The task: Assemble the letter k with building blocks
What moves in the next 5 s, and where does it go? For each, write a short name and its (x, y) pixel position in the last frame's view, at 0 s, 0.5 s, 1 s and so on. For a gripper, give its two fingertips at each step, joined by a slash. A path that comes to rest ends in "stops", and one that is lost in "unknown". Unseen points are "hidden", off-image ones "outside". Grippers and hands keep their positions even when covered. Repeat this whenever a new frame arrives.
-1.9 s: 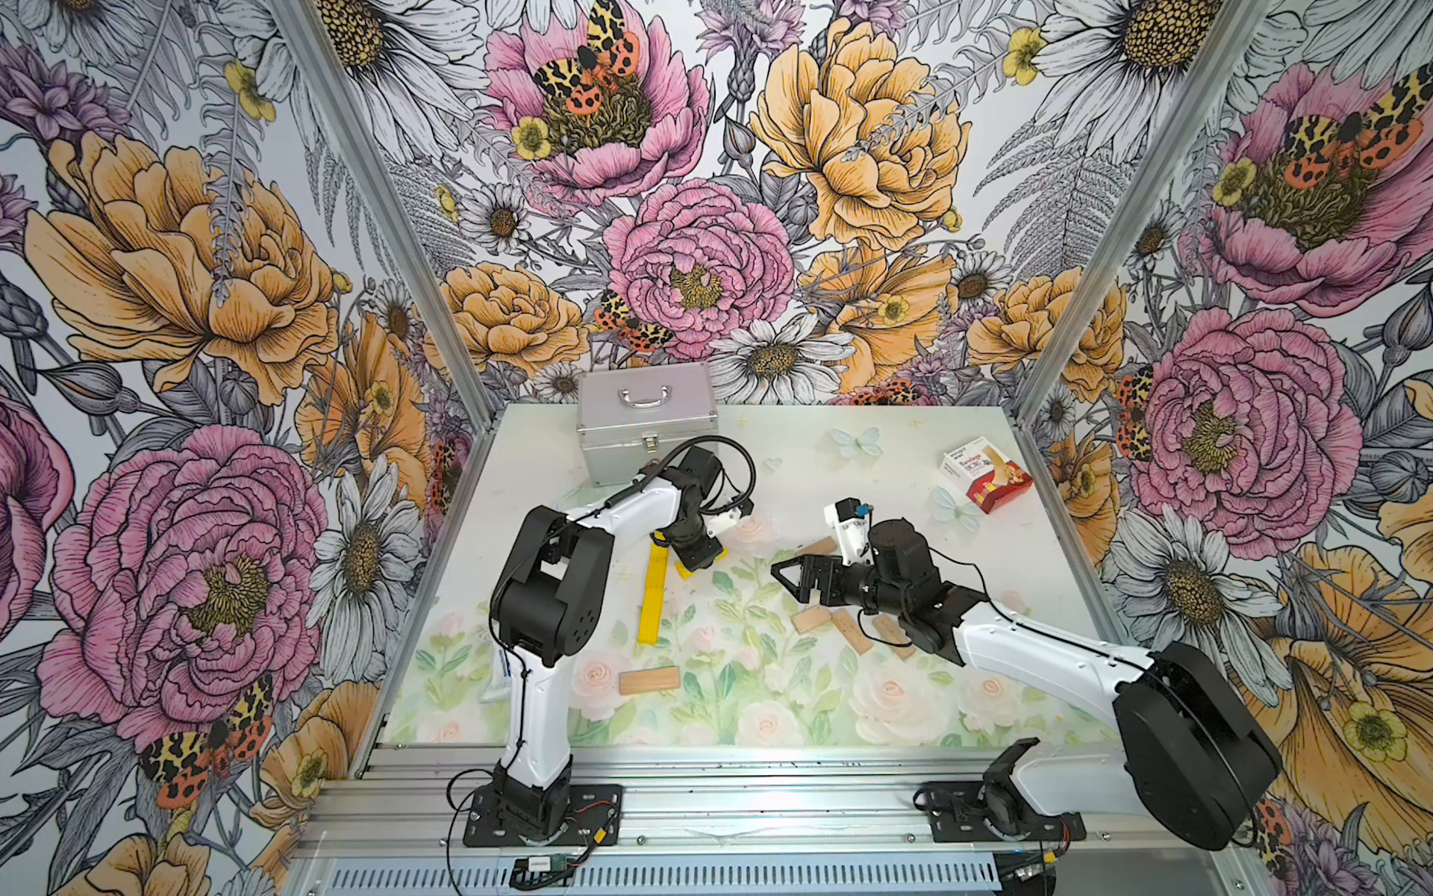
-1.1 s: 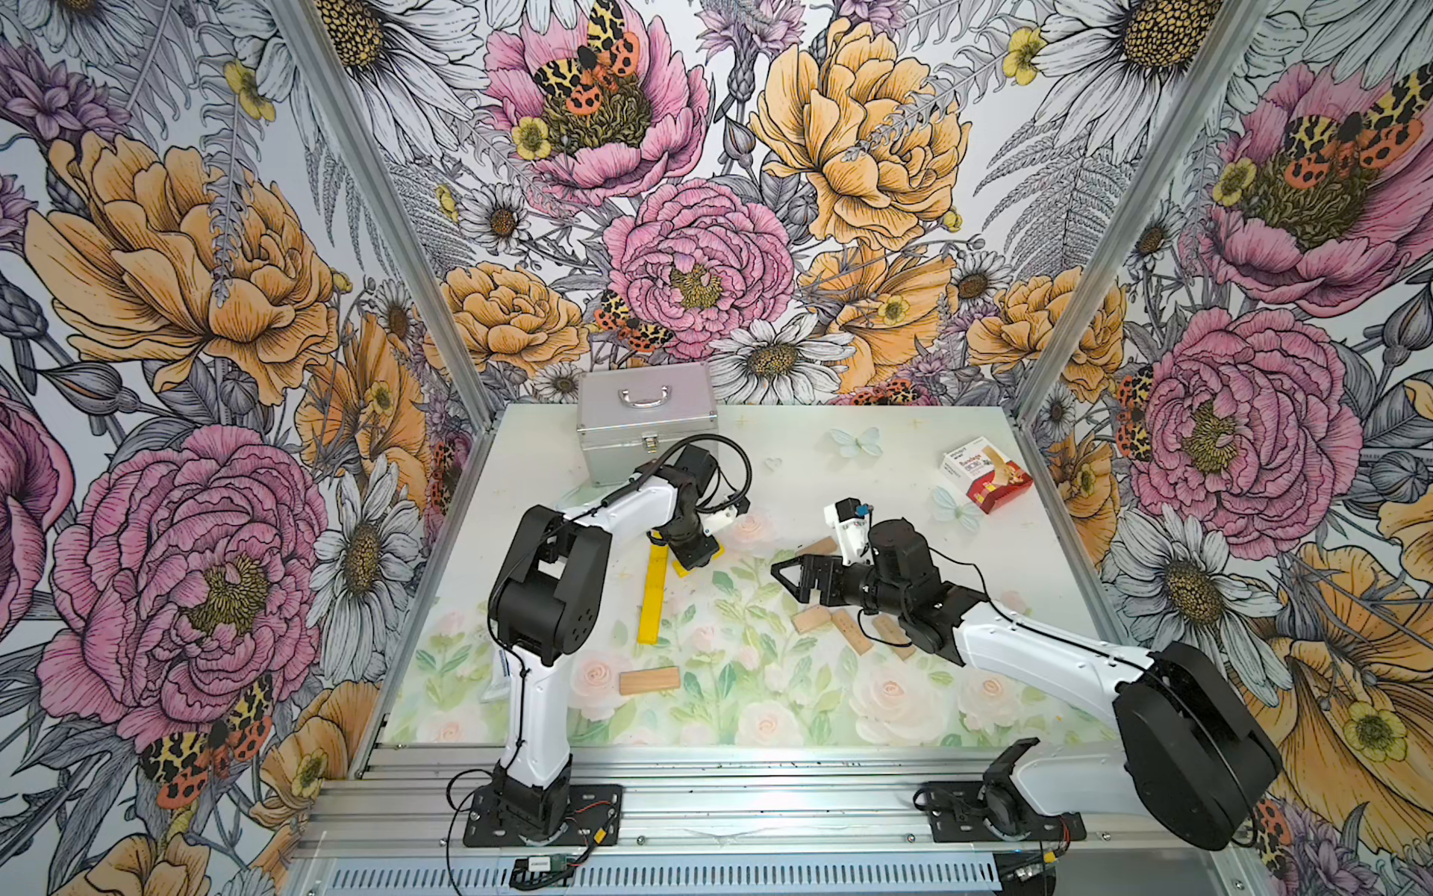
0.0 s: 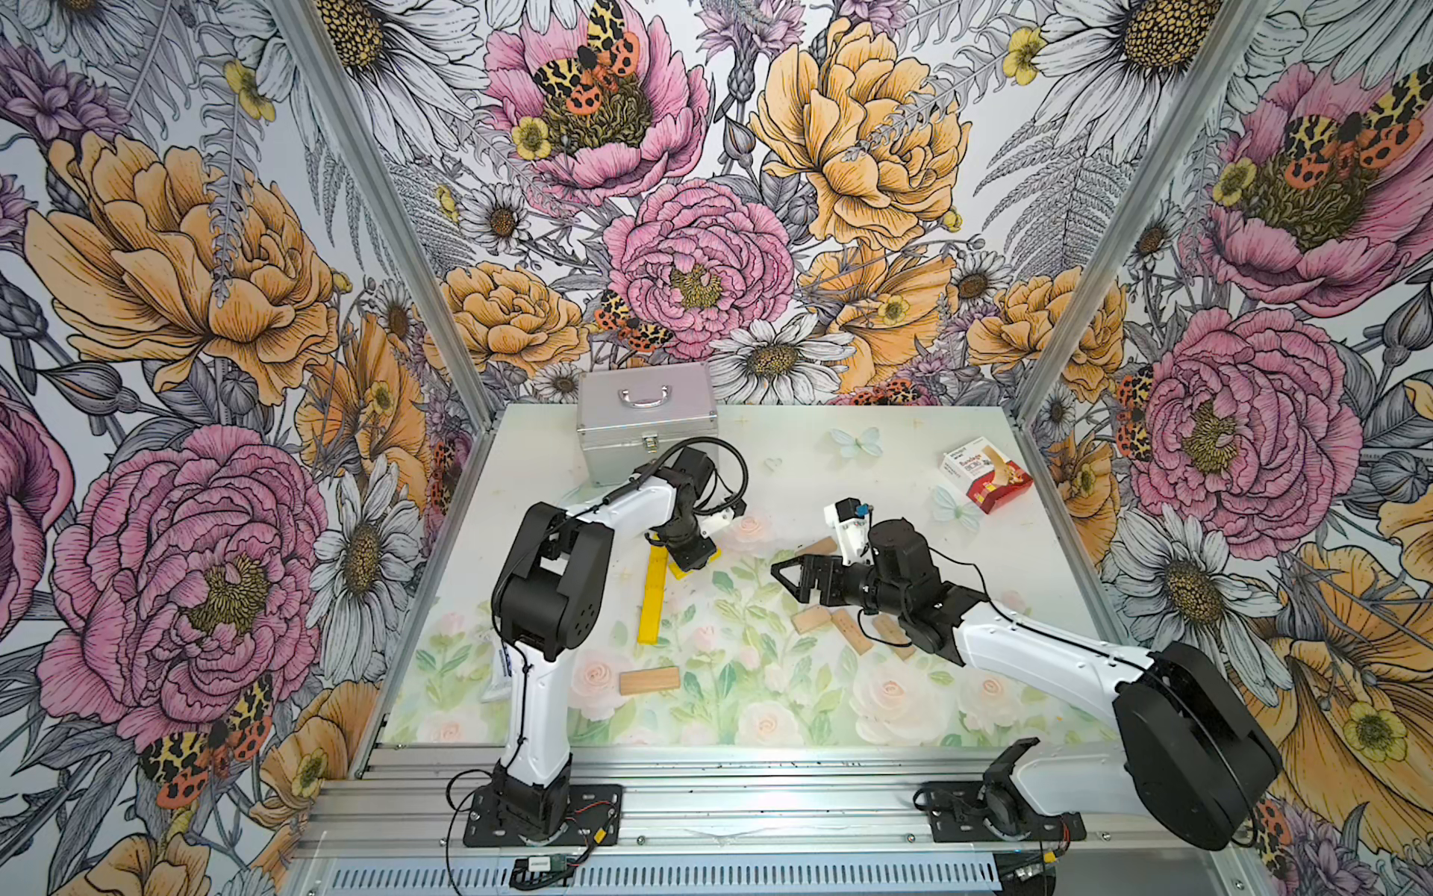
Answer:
left gripper: (683, 549)/(696, 567) (683, 549)/(696, 567) (678, 547)/(692, 564) (678, 547)/(692, 564) (678, 547)/(692, 564) (676, 545)/(693, 566) (663, 535)/(691, 558) (663, 526)/(695, 545) (678, 526)/(699, 538) (668, 543)/(683, 558) (636, 574)/(615, 611)
right gripper: (770, 569)/(795, 598) (770, 569)/(795, 598) (770, 569)/(795, 598) (770, 569)/(795, 598) (770, 569)/(795, 598) (770, 569)/(795, 598) (768, 569)/(795, 598) (768, 567)/(793, 596) (768, 567)/(795, 598) (746, 589)/(785, 618) (705, 646)/(752, 668)

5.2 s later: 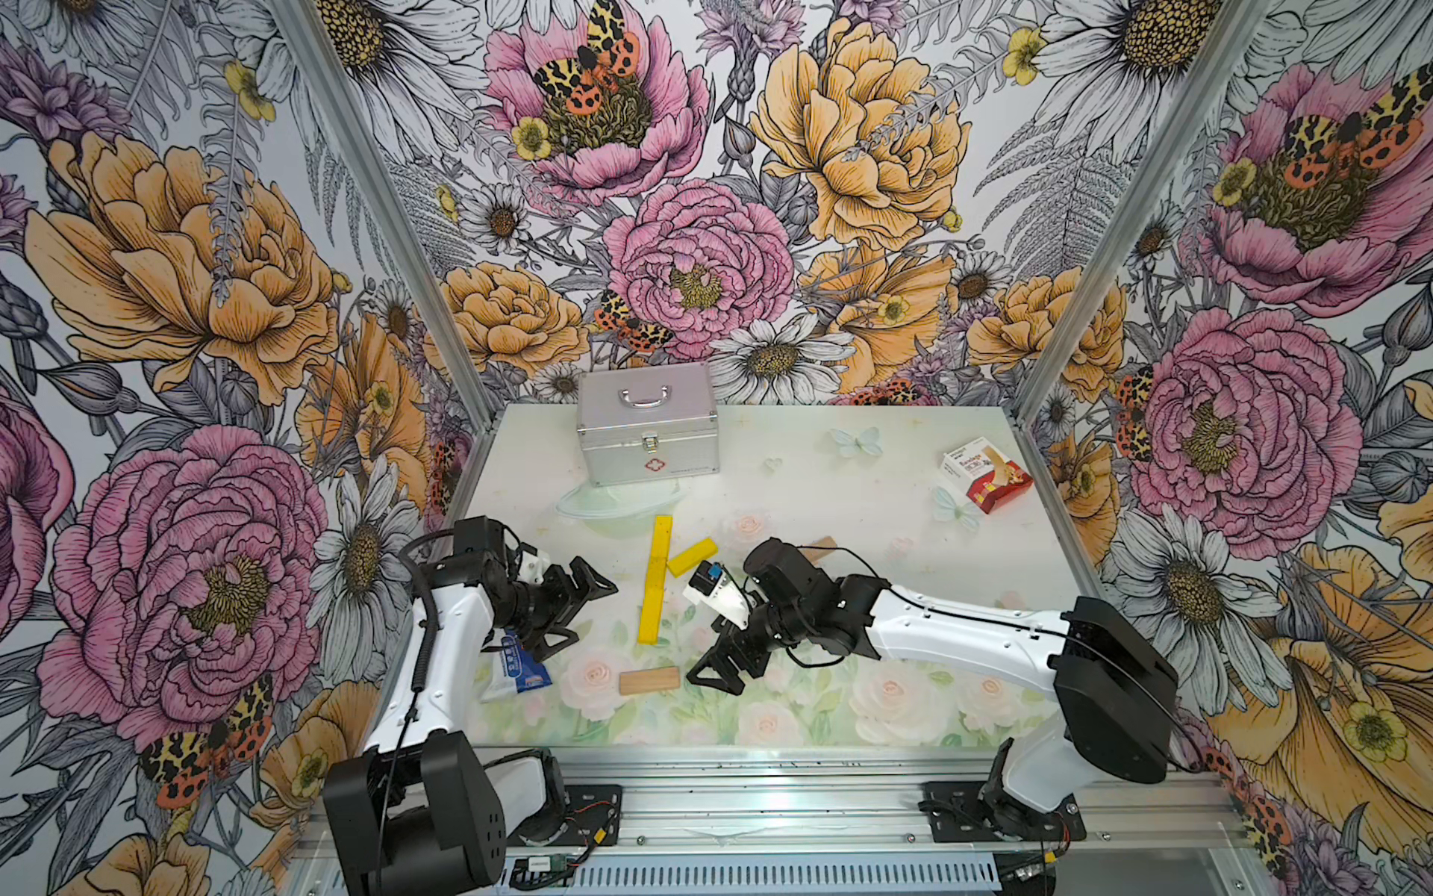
plain wooden block: (649, 681) (649, 681) (649, 681) (649, 681) (649, 681) (649, 681) (667, 692) (708, 659) (709, 636) (711, 614) (710, 595)
left gripper: (618, 589)/(578, 638) (606, 598)/(565, 644) (594, 606)/(552, 650) (585, 612)/(542, 654) (581, 612)/(538, 654) (580, 612)/(537, 654) (580, 607)/(537, 650) (591, 594)/(549, 647) (605, 578)/(561, 625) (620, 563)/(572, 603) (633, 549)/(583, 583)
right gripper: (685, 676)/(734, 694) (677, 674)/(707, 695) (668, 671)/(679, 696) (663, 670)/(662, 696) (663, 670)/(661, 695) (663, 672)/(660, 694) (685, 683)/(678, 706) (728, 654)/(716, 674) (728, 632)/(716, 652) (728, 611)/(716, 629) (726, 593)/(714, 611)

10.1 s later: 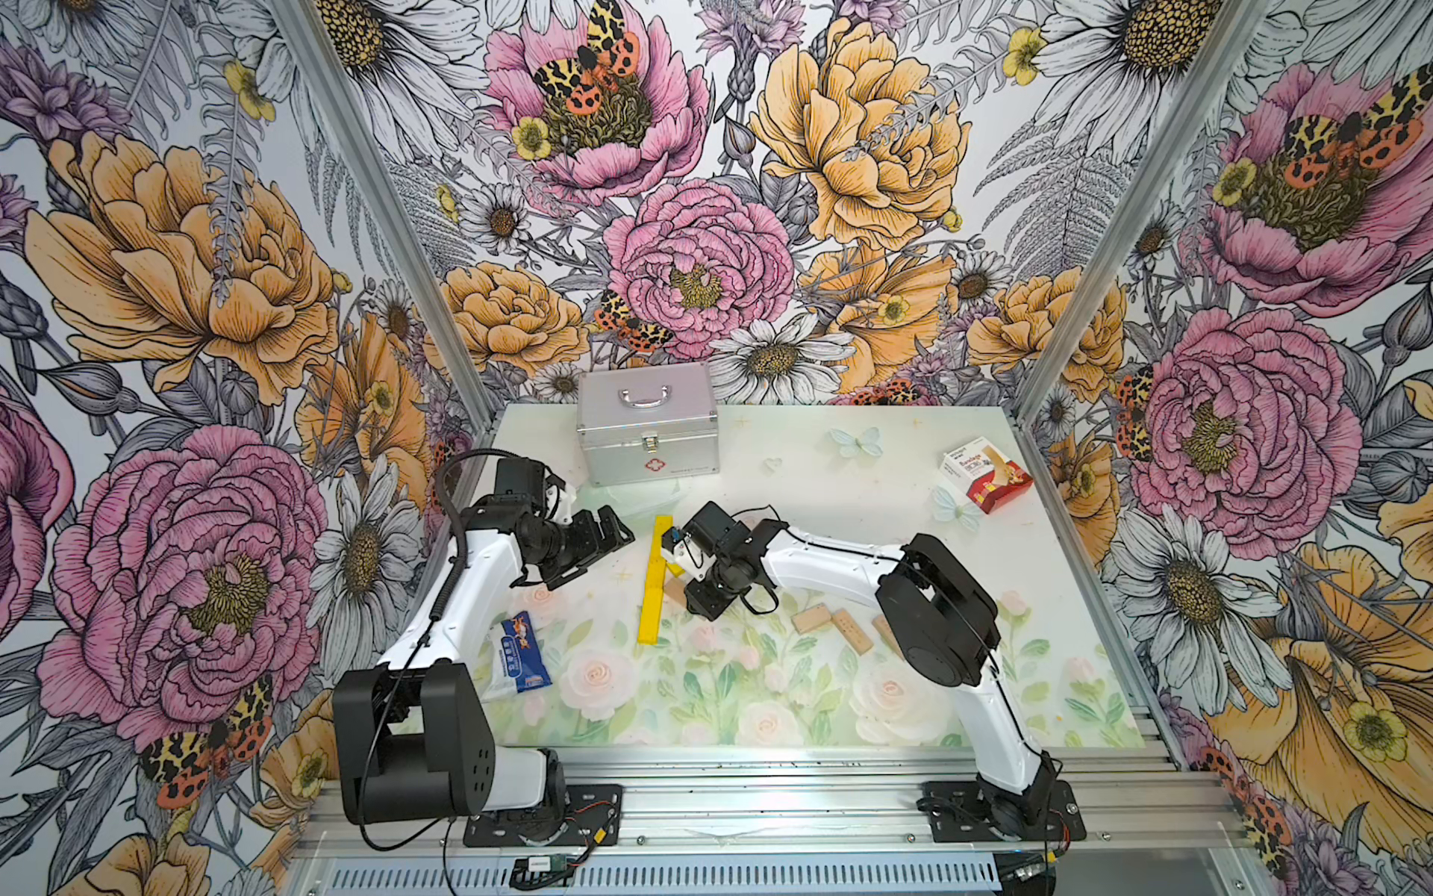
right gripper: (705, 594)/(692, 612) (705, 593)/(692, 611) (705, 591)/(692, 609) (705, 591)/(692, 609) (705, 591)/(692, 609) (705, 591)/(692, 609) (705, 591)/(692, 609) (698, 584)/(694, 605) (690, 577)/(696, 600) (681, 583)/(698, 609) (699, 581)/(725, 605)

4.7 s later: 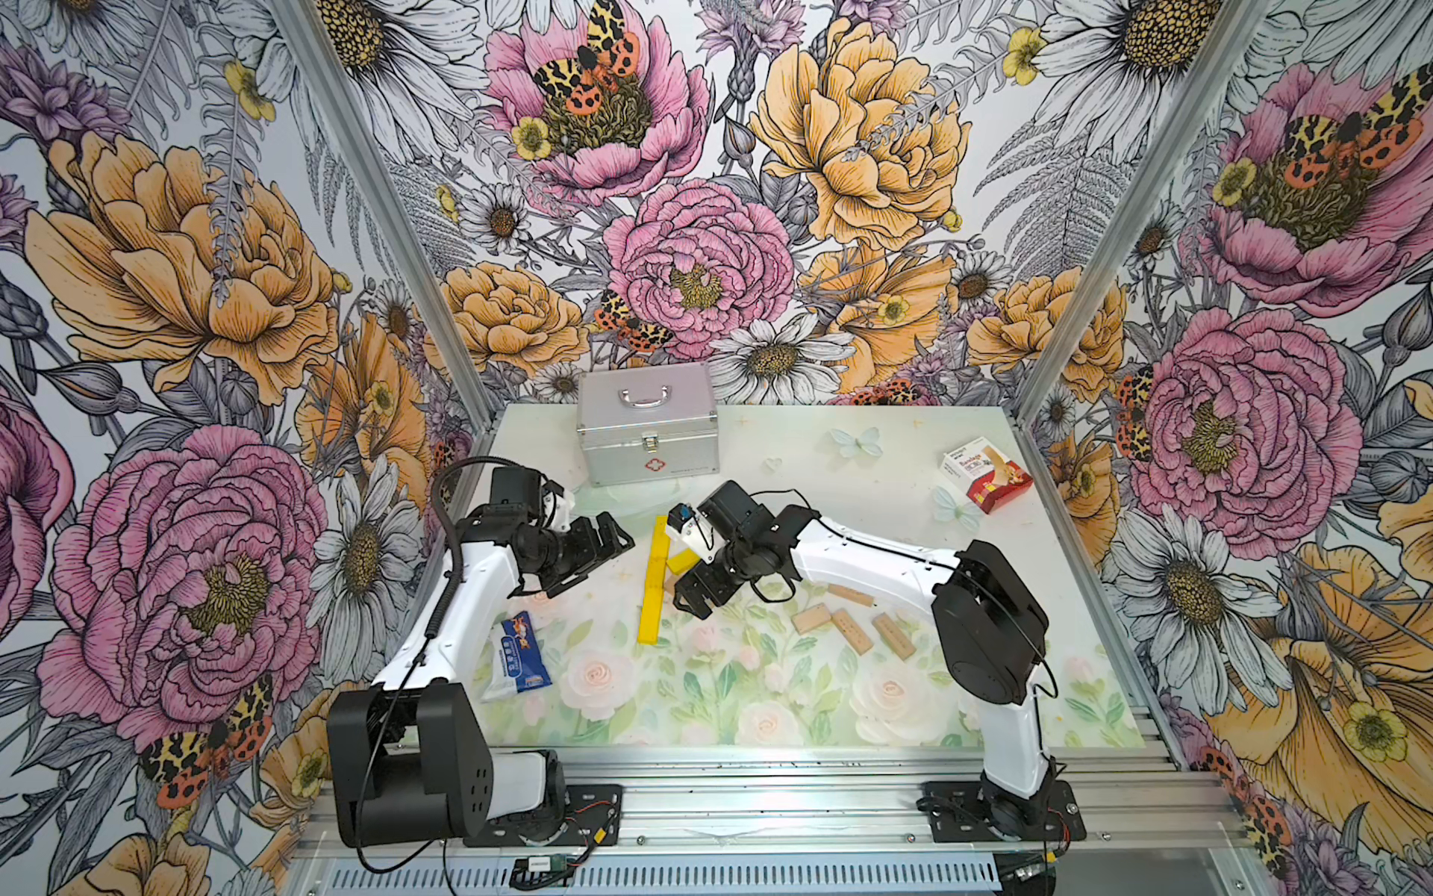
left gripper: (634, 544)/(587, 580) (658, 544)/(618, 569) (734, 511)/(705, 524) (806, 491)/(795, 506) (808, 497)/(813, 520) (810, 521)/(821, 546) (809, 537)/(825, 564) stops
right gripper: (676, 589)/(699, 616) (714, 576)/(743, 598) (813, 540)/(835, 567) (880, 540)/(898, 564) (887, 553)/(902, 578) (901, 553)/(915, 578) stops

